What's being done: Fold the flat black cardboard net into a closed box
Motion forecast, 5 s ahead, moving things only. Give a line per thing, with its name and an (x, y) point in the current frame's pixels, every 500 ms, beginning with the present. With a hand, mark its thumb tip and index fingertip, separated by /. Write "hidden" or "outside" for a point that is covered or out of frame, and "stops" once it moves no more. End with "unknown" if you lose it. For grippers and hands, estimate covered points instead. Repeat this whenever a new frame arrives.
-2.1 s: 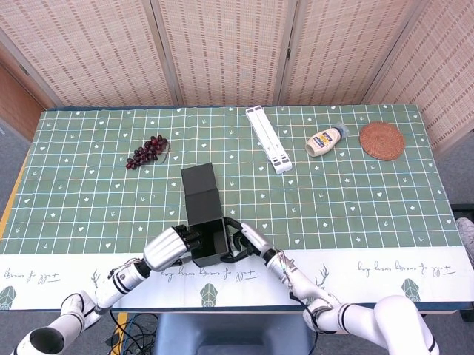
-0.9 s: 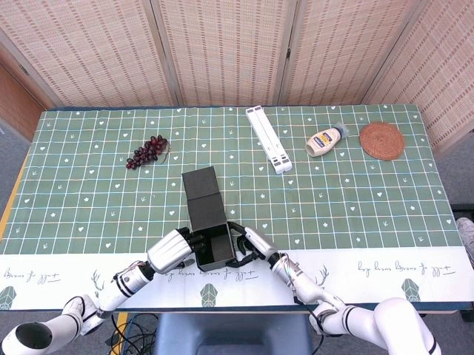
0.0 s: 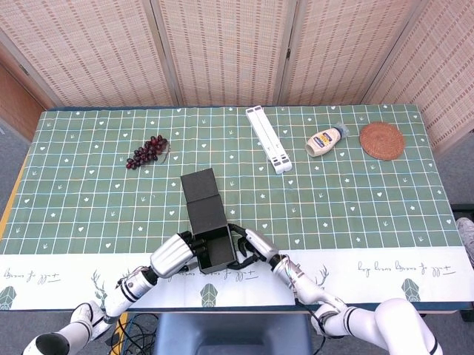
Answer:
black cardboard box: (208, 225) (210, 225) (210, 226) (207, 226) (207, 226) (211, 221) (212, 214) (207, 211) (203, 212) stops
left hand: (198, 264)/(206, 249) (200, 266)/(210, 250) (202, 266)/(213, 254) (203, 268)/(214, 257) (204, 268)/(215, 258) (202, 266)/(213, 256) (195, 261)/(206, 251) (189, 259)/(205, 244) (187, 259)/(206, 235) (184, 260)/(204, 230) (182, 261)/(196, 223)
right hand: (227, 266)/(228, 226) (228, 266)/(229, 226) (229, 267)/(230, 226) (227, 268)/(227, 226) (228, 268)/(228, 226) (229, 262)/(232, 222) (229, 257)/(232, 217) (227, 252)/(227, 216) (225, 251)/(223, 217) (228, 253)/(225, 216) (236, 255)/(232, 213)

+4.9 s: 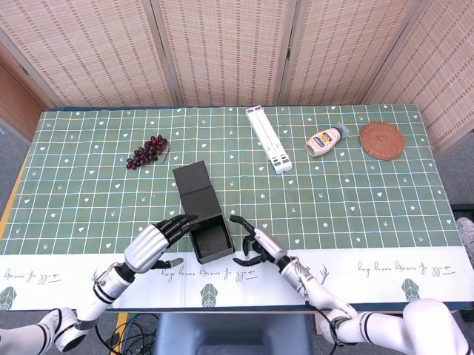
black cardboard box: (203, 215) (203, 214) (203, 214) (204, 214) (211, 214) (215, 211) (217, 209) (216, 207) (215, 211) (221, 223) (228, 247)
left hand: (183, 260)/(199, 226) (176, 267)/(181, 215) (180, 274)/(179, 224) (199, 268)/(187, 223) (211, 265)/(195, 222) (217, 259)/(200, 218) (219, 256)/(202, 218) (215, 256)/(199, 218) (209, 265)/(194, 221) (210, 282)/(199, 234) (214, 279)/(207, 233)
right hand: (233, 259)/(230, 218) (247, 239)/(241, 191) (260, 226)/(257, 175) (268, 226)/(266, 175) (274, 224)/(272, 175) (277, 222)/(276, 174) (279, 221)/(277, 175) (274, 222)/(272, 181) (258, 225)/(256, 189) (241, 224)/(240, 189) (218, 224)/(214, 192)

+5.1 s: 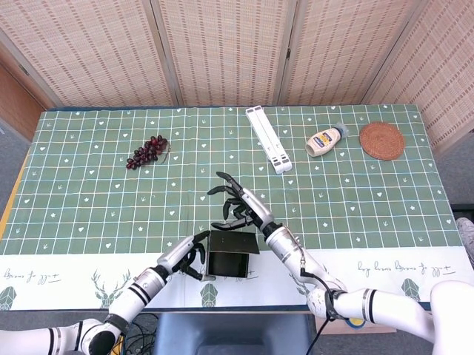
black cardboard box: (230, 253) (223, 245) (217, 239) (211, 236) (211, 236) (211, 235) (212, 233) (211, 228) stops
left hand: (216, 278)/(210, 233) (209, 262)/(208, 209) (204, 253)/(194, 205) (197, 253)/(190, 205) (185, 245)/(178, 194) (171, 233)/(161, 184) (167, 230)/(155, 181) (164, 229)/(151, 180) (162, 229)/(149, 179) stops
right hand: (212, 224)/(207, 193) (201, 243)/(202, 207) (206, 247)/(195, 207) (208, 245)/(189, 206) (216, 246)/(192, 208) (224, 248)/(199, 219) (228, 248)/(203, 221) (226, 245)/(203, 219) (225, 244)/(203, 219) (225, 245)/(205, 224) (226, 247)/(206, 226)

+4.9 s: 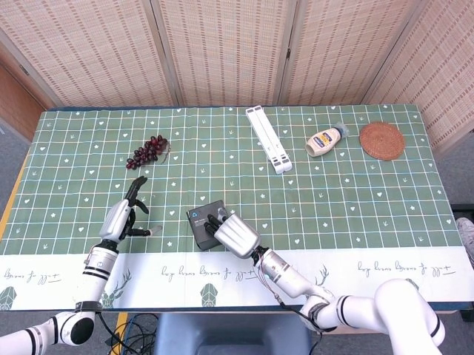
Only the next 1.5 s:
black cardboard box: (209, 225) (211, 230) (214, 233) (215, 234)
left hand: (161, 228)/(147, 178) (160, 226)/(146, 177) (139, 226)/(129, 176) (104, 239)/(92, 187)
right hand: (226, 246)/(205, 226) (228, 248)/(207, 227) (261, 230)/(245, 208) (338, 227)/(327, 204)

